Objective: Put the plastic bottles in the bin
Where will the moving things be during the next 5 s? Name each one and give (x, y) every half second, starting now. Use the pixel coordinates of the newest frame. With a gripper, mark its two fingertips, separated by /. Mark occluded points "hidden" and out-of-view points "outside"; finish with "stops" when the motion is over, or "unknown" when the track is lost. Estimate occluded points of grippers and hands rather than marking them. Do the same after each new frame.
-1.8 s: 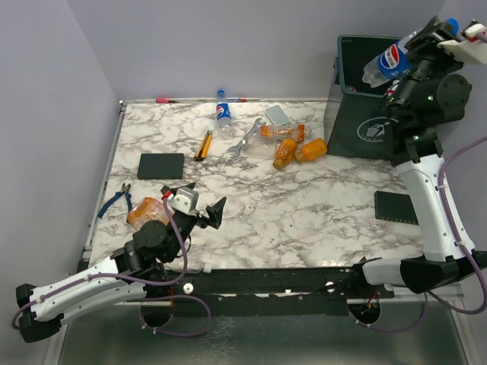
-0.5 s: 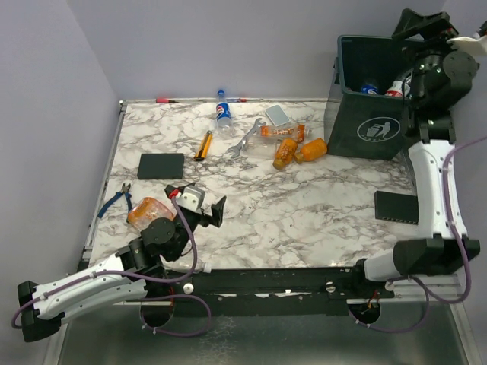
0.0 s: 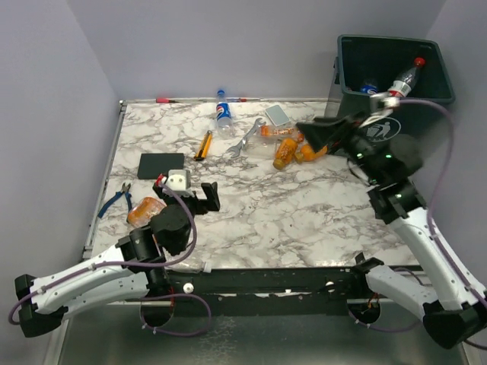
clear unlabelled bottle: (183, 264) (183, 264) (183, 264) (178, 259) (175, 258) (185, 253) (205, 244) (235, 232) (244, 231) (250, 228) (255, 225)
robot's left gripper: (184, 182)/(215, 182) (177, 215)/(203, 203) (164, 196)/(191, 184) (150, 201)/(178, 188) (151, 201)/(179, 189) (151, 201)/(179, 189) (152, 195)/(181, 185) (212, 146)/(237, 176) (234, 194)/(238, 228) (242, 202)/(242, 238) (247, 206)/(248, 235)
robot's right gripper: (297, 124)/(313, 119) (248, 220)/(262, 213) (209, 270)/(218, 250) (195, 268)/(204, 248) (194, 279)/(203, 256) (196, 268)/(199, 259) (233, 260)/(238, 251) (265, 251)/(272, 243) (287, 247)/(293, 239) (282, 235)/(289, 227) (275, 233)/(281, 224)

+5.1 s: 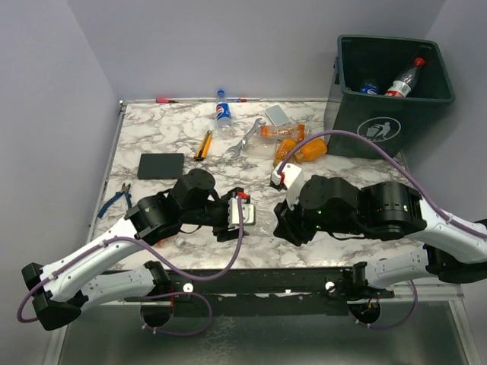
clear unlabelled bottle: (256, 224) (263, 204) (251, 183) (250, 184) (250, 184) (247, 188) (272, 158) (317, 99) (376, 56) (401, 56) (387, 76)
robot's left gripper: (249, 209)/(250, 232) (257, 201)/(262, 222) (262, 196)/(268, 210) (260, 195)/(265, 210) (259, 195)/(265, 210) (252, 191)/(262, 215) (193, 162)/(221, 178) (185, 178)/(214, 187) (182, 181)/(210, 189) stops
robot's right gripper: (276, 232)/(282, 223) (272, 212)/(290, 186) (255, 178)/(279, 162) (247, 160)/(268, 150) (243, 160)/(255, 155) (246, 161)/(253, 158) (268, 123)/(279, 118) (329, 56)/(339, 58) (411, 16)/(420, 22) (441, 9)/(450, 16) (398, 43)/(420, 58)

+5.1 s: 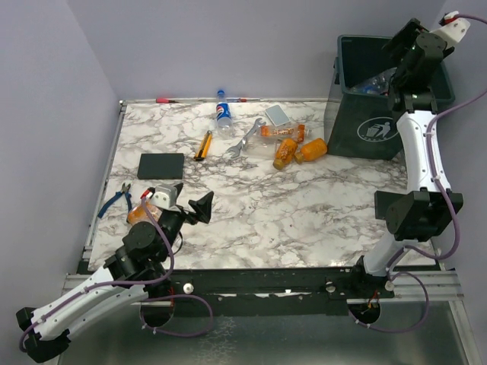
clear unlabelled bottle: (380, 82) (409, 82) stops
crushed orange-label bottle: (153, 219) (153, 219) (153, 219) (153, 219) (153, 219) (155, 219) (178, 216) (202, 213) (220, 211) (216, 207) (217, 207)
robot's left gripper: (184, 184)/(212, 192) (185, 184)/(213, 192) (172, 184)/(202, 186) (164, 190)/(193, 181) (143, 217)/(164, 197) (147, 234)/(163, 212) (184, 222)/(202, 209) (199, 219)/(222, 210) (188, 221)/(210, 210) (192, 222)/(203, 213) (197, 219)/(204, 213)
robot's right gripper: (398, 34)/(420, 50) (400, 6)/(420, 24) (274, 128)/(294, 126) (273, 183)/(288, 185) (263, 197)/(276, 199) (264, 201)/(278, 202) (267, 201)/(280, 202) (262, 216)/(277, 216) (245, 211)/(261, 212) (226, 200)/(241, 201) (220, 208)/(231, 208)

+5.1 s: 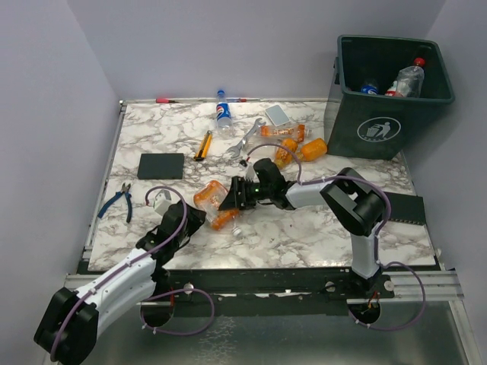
crushed orange-label bottle: (217, 207) (224, 191) (227, 186) (233, 177) (243, 150) (249, 138) (250, 140) (252, 142) (255, 143) (322, 108) (391, 63)
robot's left gripper: (197, 219)/(204, 213) (194, 208)/(212, 196) (210, 179)/(219, 179) (227, 172)/(231, 175) (240, 135)/(243, 141) (251, 122)/(252, 125) (246, 123)/(247, 127) (248, 129)/(249, 132) (246, 134)/(249, 140) (208, 138)/(226, 143) (176, 166)/(205, 164)
robot's right gripper: (219, 209)/(228, 210) (229, 199)/(235, 199) (235, 185)/(237, 183) (239, 186)/(238, 183) (269, 171)/(275, 155) (268, 190)/(276, 176) (261, 192)/(267, 176) (264, 187)/(269, 173) (264, 186)/(266, 180) (308, 147)/(315, 146) (371, 86)/(382, 91)

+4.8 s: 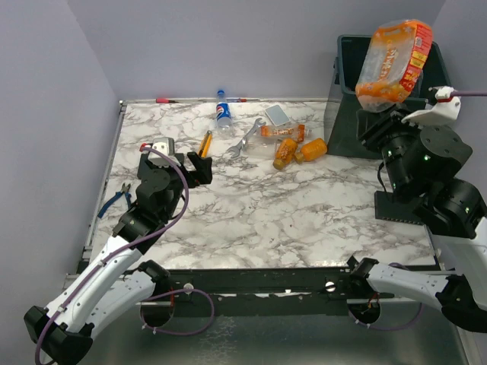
crushed orange-label bottle: (393, 68) (389, 54) (380, 54) (367, 83) stops
small blue-capped Pepsi bottle: (223, 114) (223, 114) (223, 114) (223, 114) (223, 114) hidden hidden (223, 114) (222, 114) (229, 106) (246, 163)
robot's left gripper: (181, 159)/(209, 157) (170, 174)/(199, 172) (167, 174)/(196, 172) (168, 174)/(197, 172) (183, 170)/(210, 165) (202, 130)/(225, 124) (209, 121)/(232, 118) (213, 135)/(231, 133) (216, 134)/(231, 132) (211, 108)/(228, 107) (236, 190)/(245, 199)
robot's right gripper: (360, 111)/(371, 114) (389, 59)/(399, 65) (358, 70)/(374, 79) (359, 46)/(380, 58) (278, 173)/(293, 172) (280, 203)/(292, 201) (287, 208)/(299, 205) (291, 208)/(303, 205) (291, 205)/(304, 203) (288, 186)/(300, 180) (249, 193)/(261, 184)

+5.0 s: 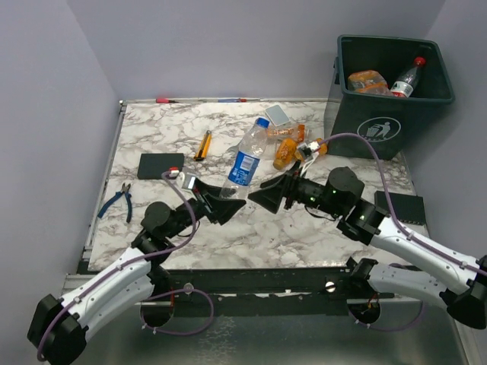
small blue-capped Pepsi bottle: (246, 163) (237, 163) (242, 166) (250, 175) (254, 183) (249, 182) (248, 181) (247, 181) (278, 164) (334, 112) (387, 47)
robot's left gripper: (236, 190)/(245, 199) (233, 191)/(238, 203) (237, 195)/(242, 206) (235, 191)/(245, 210) (249, 187)/(257, 206) (252, 194)/(255, 203) (251, 193)/(254, 201) (250, 194)/(253, 202) (233, 178)/(248, 197) (177, 171)/(204, 171) (175, 175)/(204, 175)
robot's right gripper: (250, 193)/(261, 183) (243, 182)/(254, 173) (234, 165)/(244, 156) (238, 171)/(244, 165) (240, 185)/(244, 177) (239, 192)/(247, 176) (263, 145)/(279, 131) (240, 144)/(251, 138) (252, 145)/(258, 142) (375, 68)/(387, 68) (417, 9)/(428, 15)

